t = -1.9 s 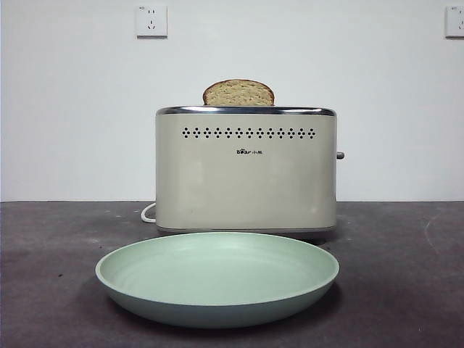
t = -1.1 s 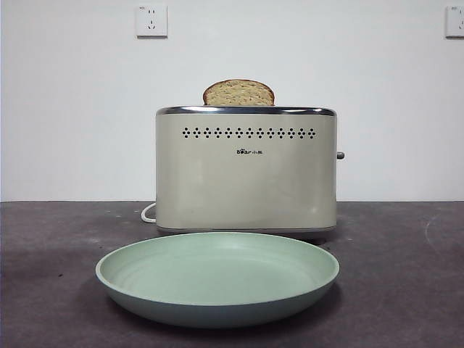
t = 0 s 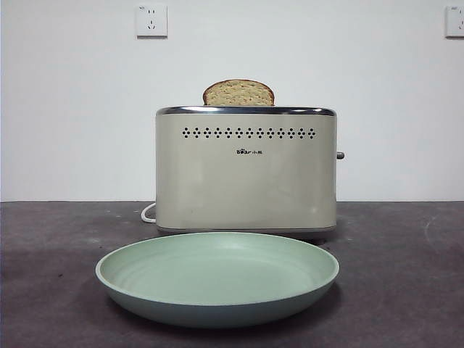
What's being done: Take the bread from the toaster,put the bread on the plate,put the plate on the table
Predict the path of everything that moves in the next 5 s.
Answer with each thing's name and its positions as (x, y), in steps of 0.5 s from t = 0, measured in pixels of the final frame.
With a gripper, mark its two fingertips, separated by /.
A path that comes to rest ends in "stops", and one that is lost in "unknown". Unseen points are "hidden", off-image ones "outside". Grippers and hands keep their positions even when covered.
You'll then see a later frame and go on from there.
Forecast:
slice of bread: (239, 121) (239, 121) (239, 121) (239, 121) (239, 121) (240, 120) (241, 116) (243, 88) (231, 30) (194, 0) hidden
left gripper: outside outside (149, 0)/(120, 8) (182, 19)/(153, 33) (224, 53)/(192, 71) (237, 84)/(216, 92) (235, 91)/(230, 92) (235, 62)/(230, 63) (218, 0)/(213, 0) outside outside

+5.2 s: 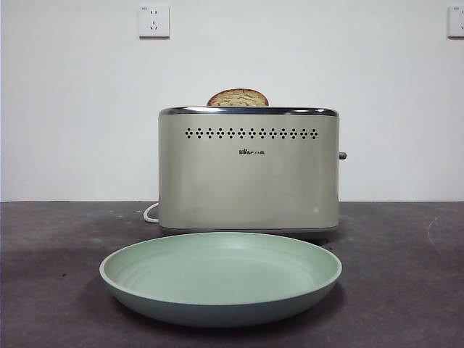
slice of bread: hidden (41, 8) (18, 21) (11, 29) (21, 24) (65, 3) (104, 104) (116, 146) (131, 111) (290, 159) (325, 239)
pale green plate: (218, 278) (218, 278) (218, 278) (219, 278) (203, 251) (124, 155) (109, 141) (116, 157) (134, 117) (288, 164) (322, 241)
left gripper: outside outside outside outside outside outside (119, 51)/(106, 61) (147, 27)/(104, 88) outside outside outside
right gripper: outside (398, 59)/(417, 118) (304, 153)/(360, 204) (291, 239)/(334, 264) (298, 247)/(307, 249) (241, 156)/(250, 160) (233, 142)/(242, 145) (239, 149)/(248, 152) (256, 127)/(265, 131) (375, 152)/(383, 154) (399, 216)/(407, 218)

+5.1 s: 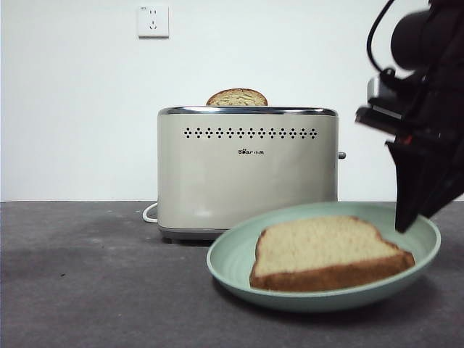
slice of bread: (327, 255) (317, 269) stops
pale green plate: (324, 257) (312, 273) stops
right gripper: (400, 231)/(408, 232) (388, 265)/(397, 266) (373, 256)/(424, 263) (375, 130)/(446, 158) outside outside outside outside outside outside outside

